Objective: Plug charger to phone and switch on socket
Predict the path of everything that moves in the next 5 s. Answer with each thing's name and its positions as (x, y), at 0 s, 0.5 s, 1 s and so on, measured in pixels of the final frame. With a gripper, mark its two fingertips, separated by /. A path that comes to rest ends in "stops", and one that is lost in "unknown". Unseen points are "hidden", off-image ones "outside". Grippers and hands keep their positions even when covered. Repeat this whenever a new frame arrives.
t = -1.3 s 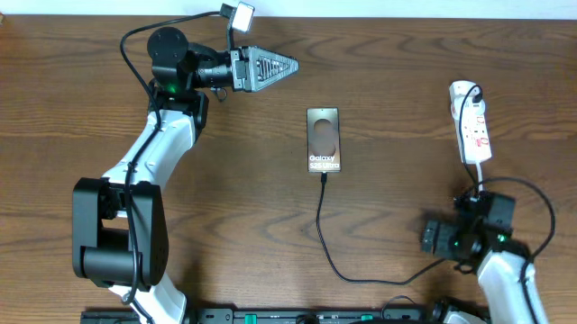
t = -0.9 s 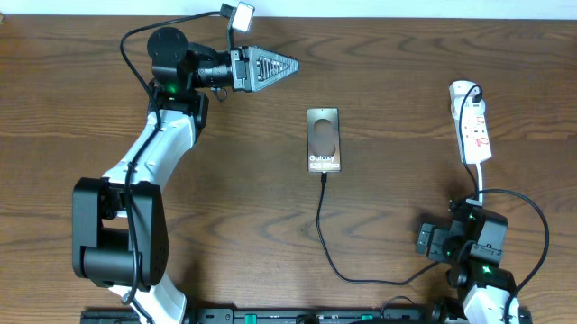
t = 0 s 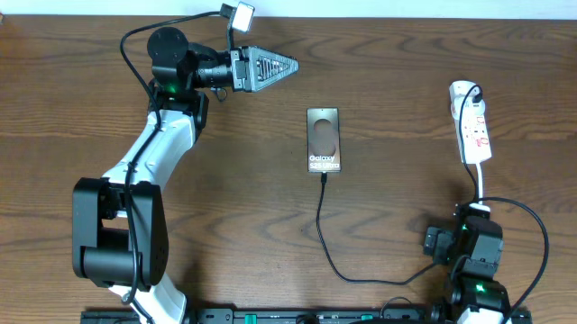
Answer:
robot's left gripper: (295, 63)/(297, 68) (295, 63)/(297, 68) (295, 63)/(297, 68) (295, 63)/(297, 68) (295, 63)/(297, 68) (295, 63)/(297, 68) (295, 61)/(297, 67) (283, 47)/(286, 92) (221, 75)/(261, 87) (194, 116)/(240, 123) (193, 147)/(237, 155)
robot's right gripper: (438, 228)/(484, 239) (458, 178)/(509, 191) (424, 185)/(477, 182) stops

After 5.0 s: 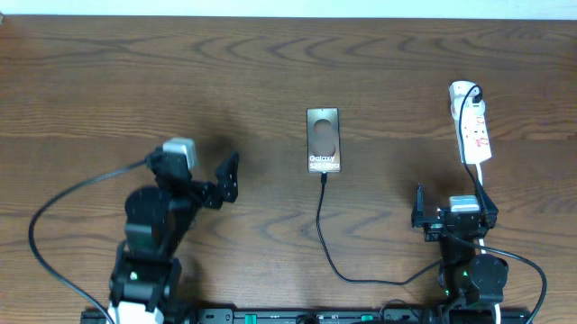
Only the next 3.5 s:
robot's left gripper: (193, 147)/(237, 155) (187, 172)/(230, 181) (149, 187)/(194, 183) (141, 187)/(189, 182) stops

